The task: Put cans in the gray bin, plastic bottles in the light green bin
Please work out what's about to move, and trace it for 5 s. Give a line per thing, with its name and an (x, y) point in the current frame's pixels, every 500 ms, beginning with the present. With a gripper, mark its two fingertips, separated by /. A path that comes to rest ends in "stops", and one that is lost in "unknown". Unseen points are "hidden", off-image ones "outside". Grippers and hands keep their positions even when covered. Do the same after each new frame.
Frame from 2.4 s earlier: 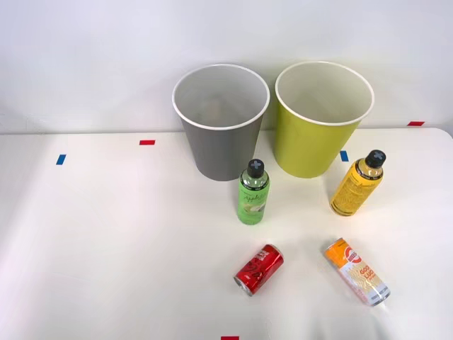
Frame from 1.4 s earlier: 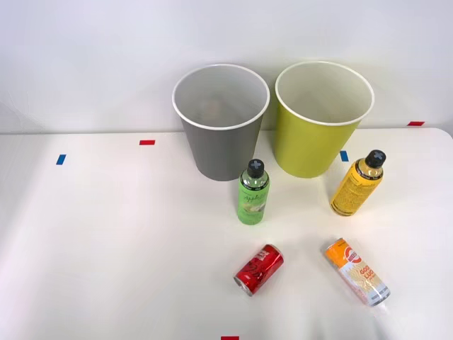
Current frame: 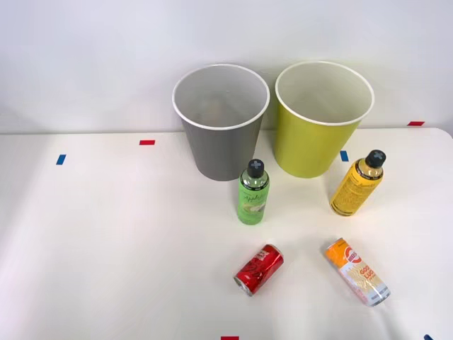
robot's right gripper: outside outside/(429, 327) outside/(429, 314) (362, 310)/(413, 282) (355, 281)/(403, 258) (349, 274)/(396, 251) (346, 270)/(392, 247) (335, 266)/(376, 244) (325, 264)/(364, 243) (322, 255)/(361, 235) (329, 261)/(368, 239)

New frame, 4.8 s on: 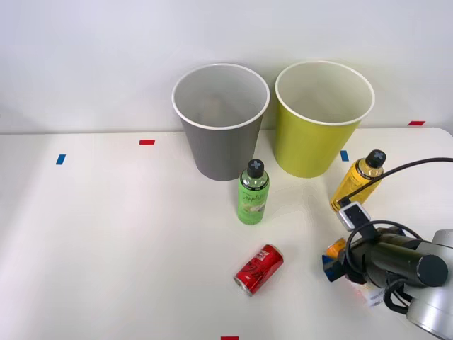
orange and white can: (357, 272) (359, 271) (357, 267) (354, 263) (344, 245) (330, 207) (327, 150) (294, 93) (248, 62) (224, 52) (215, 55)
robot's right gripper: (326, 257)/(364, 236) (331, 262)/(368, 240) (343, 253)/(350, 248) (346, 251)/(347, 250) (334, 228)/(334, 227) (320, 186)/(320, 186) (325, 130)/(326, 130) (296, 66)/(296, 67) (243, 34)/(244, 34) (223, 27)/(223, 27) (207, 36)/(208, 36)

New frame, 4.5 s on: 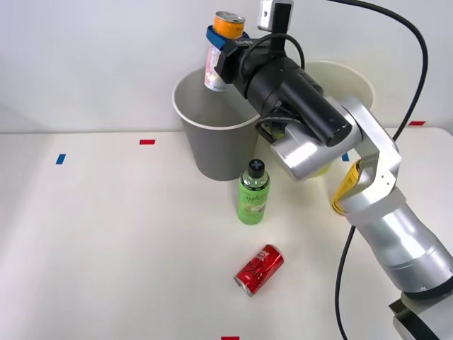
orange and white can: (223, 52) (214, 55) hidden hidden hidden hidden hidden hidden hidden hidden hidden
robot's right gripper: (221, 27)/(222, 27) (207, 36)/(207, 36) (187, 31)/(225, 30) (193, 9)/(237, 12) outside/(307, 3) (366, 70)/(401, 85) (415, 143)/outside (433, 164)/outside (421, 203)/outside (380, 248)/(435, 248) (358, 278)/(411, 276)

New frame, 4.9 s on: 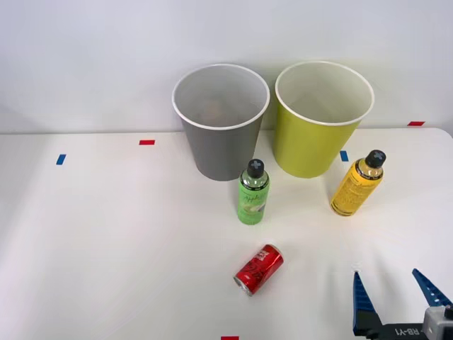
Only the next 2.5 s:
robot's right gripper: (361, 273)/(415, 271) (347, 303)/(400, 300) (346, 321)/(403, 319) stops

